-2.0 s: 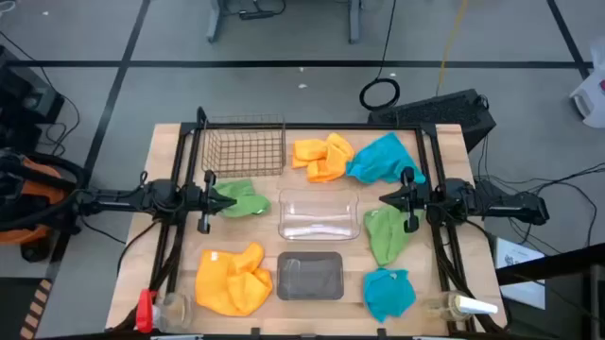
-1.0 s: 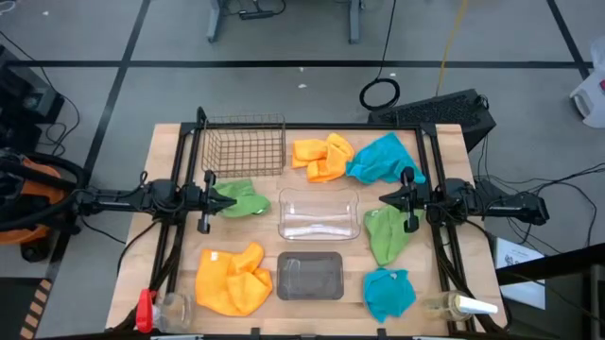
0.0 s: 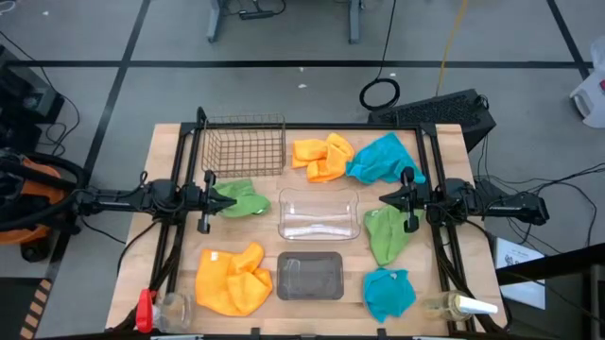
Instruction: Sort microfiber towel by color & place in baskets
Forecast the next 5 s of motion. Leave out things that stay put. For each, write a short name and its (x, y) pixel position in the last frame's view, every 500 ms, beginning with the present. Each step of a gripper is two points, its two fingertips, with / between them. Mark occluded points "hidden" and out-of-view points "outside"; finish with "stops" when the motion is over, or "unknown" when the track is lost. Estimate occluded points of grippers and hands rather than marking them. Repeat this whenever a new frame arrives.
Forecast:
robot's left gripper: (236, 202)/(236, 203) (236, 202)/(236, 203) (236, 202)/(236, 203) (236, 202)/(236, 203) (236, 202)/(236, 203) (236, 202)/(236, 203) (236, 202)/(236, 203) (237, 199)/(237, 200) (237, 196)/(237, 198) (227, 179)/(227, 181) (229, 163)/(229, 164)
robot's right gripper: (379, 198)/(379, 198) (379, 198)/(379, 198) (379, 198)/(379, 198) (379, 198)/(379, 198) (379, 198)/(379, 198) (383, 191)/(383, 191) (393, 175)/(393, 175) (388, 166)/(388, 166) (377, 166)/(377, 166) (373, 169)/(373, 169) (364, 176)/(364, 176)

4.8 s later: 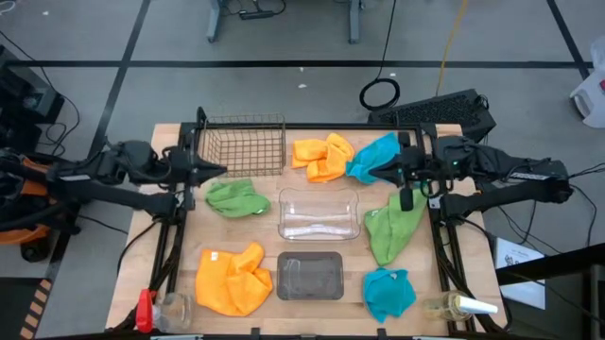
robot's left gripper: (228, 168)/(228, 170) (236, 160)/(236, 161) (256, 169)/(256, 171) (262, 182)/(262, 183) (271, 189)/(271, 191) (276, 197)/(276, 198) (280, 199)/(279, 200) (281, 198)/(281, 200) (281, 198)/(281, 200) (285, 201)/(285, 202) (286, 201)/(286, 203)
robot's right gripper: (367, 174)/(367, 174) (361, 177)/(361, 177) (356, 195)/(356, 195) (368, 204)/(368, 204) (383, 207)/(383, 207) (383, 217)/(384, 215) (389, 225)/(393, 219) (391, 226)/(399, 214) (391, 223)/(395, 218) (392, 220)/(392, 220) (389, 215)/(389, 215)

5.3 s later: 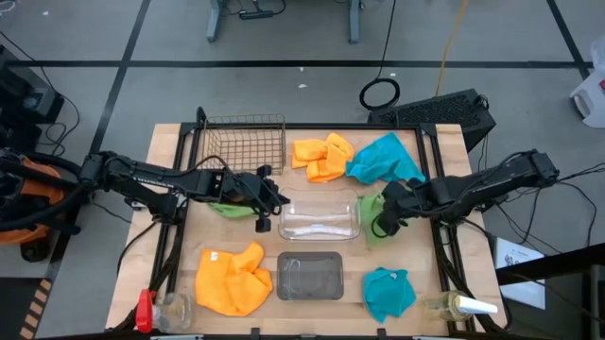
larger green towel: (381, 215) (369, 203) (351, 192) (346, 194) (342, 196) (339, 198) (337, 199) (337, 205) (327, 228) (312, 261) (308, 281)
robot's left gripper: (290, 200)/(290, 202) (300, 211)/(300, 213) (307, 220)/(305, 233) (313, 207)/(316, 236) (320, 205)/(326, 233) (323, 182)/(336, 210) (316, 172)/(332, 200) (329, 186)/(335, 212) (324, 218)/(324, 220) (305, 252)/(304, 253) (304, 281)/(304, 281)
robot's right gripper: (387, 208)/(387, 208) (380, 200)/(381, 200) (363, 190)/(363, 189) (353, 200)/(353, 200) (352, 200)/(352, 199) (352, 192)/(352, 192) (351, 201)/(351, 200) (350, 204)/(350, 204) (349, 212)/(350, 208) (346, 242)/(348, 225) (348, 263)/(349, 246)

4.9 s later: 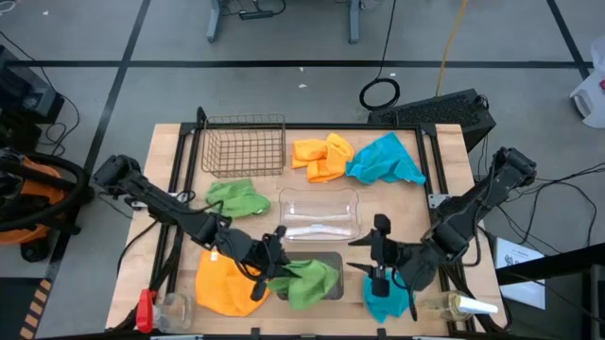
robot's left gripper: (302, 276)/(301, 276) (311, 277)/(311, 277) (309, 271)/(309, 272) (309, 269)/(309, 270) (307, 264)/(307, 268) (307, 264)/(304, 279) (301, 263)/(297, 281) (296, 254)/(295, 272) (303, 258)/(302, 275) (304, 262)/(303, 278) (305, 264)/(303, 280)
robot's right gripper: (347, 263)/(349, 245) (351, 267)/(353, 249) (352, 267)/(354, 249) (348, 271)/(350, 254) (334, 290)/(334, 272) (312, 279)/(312, 275) (311, 272)/(311, 272) stops

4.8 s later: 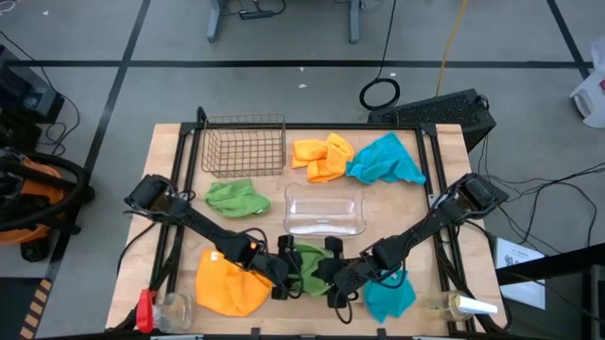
robot's left gripper: (304, 263)/(302, 280) (301, 265)/(299, 283) (284, 258)/(282, 277) (281, 255)/(280, 274) (281, 252)/(281, 270) (278, 246)/(279, 264) (278, 244)/(279, 261) (278, 240)/(280, 258) (272, 235)/(276, 251) (271, 232)/(275, 248) (263, 228)/(268, 244)
robot's right gripper: (312, 274)/(312, 274) (304, 264)/(304, 264) (297, 260)/(297, 260) (301, 265)/(301, 265) (298, 265)/(298, 265) (304, 255)/(304, 254) (306, 253)/(306, 253) (305, 262)/(305, 262) (306, 265)/(306, 265) (307, 267)/(307, 266) (323, 273)/(321, 267)

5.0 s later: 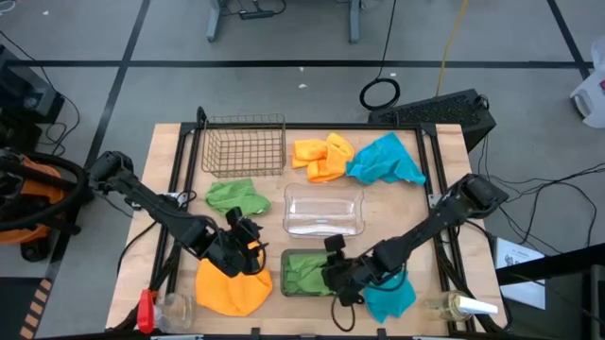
smaller green towel: (237, 198) (237, 198) (237, 198) (237, 198) (237, 199) (245, 203) (258, 209) (271, 216) (287, 240) (305, 270) (315, 275)
robot's left gripper: (263, 228)/(268, 244) (241, 217)/(248, 231) (229, 199)/(236, 211) (228, 201)/(234, 213) (228, 202)/(236, 215) (232, 210)/(233, 211) (245, 211)/(246, 211) (254, 211)/(254, 212) (274, 232)/(274, 233) (296, 269)/(296, 270) (302, 275)/(302, 276)
robot's right gripper: (323, 273)/(321, 267) (326, 272)/(325, 265) (325, 272)/(325, 266) (325, 272)/(324, 265) (325, 272)/(324, 265) (325, 272)/(324, 265) (325, 272)/(324, 265) (325, 272)/(324, 265) (326, 274)/(326, 267) (348, 280)/(348, 272) (349, 299)/(348, 291)

